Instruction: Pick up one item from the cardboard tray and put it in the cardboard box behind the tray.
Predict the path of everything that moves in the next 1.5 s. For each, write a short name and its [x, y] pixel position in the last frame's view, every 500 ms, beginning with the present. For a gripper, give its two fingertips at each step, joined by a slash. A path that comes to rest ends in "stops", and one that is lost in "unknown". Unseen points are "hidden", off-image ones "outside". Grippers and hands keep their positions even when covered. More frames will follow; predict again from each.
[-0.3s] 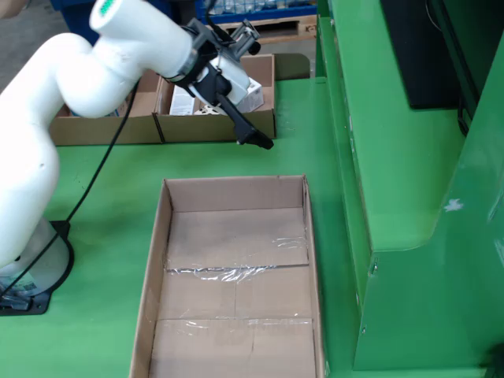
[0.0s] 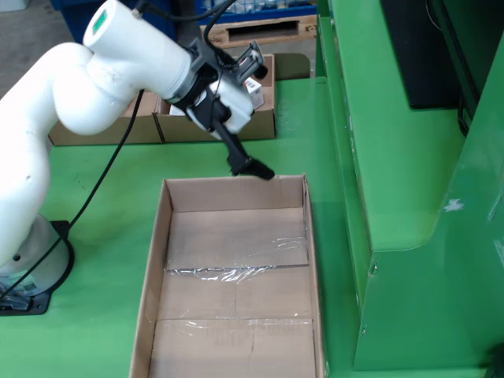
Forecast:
robot's right gripper: [249, 110]/[269, 167] [237, 149]/[235, 223] [212, 151]/[204, 229] [209, 184]/[200, 257]

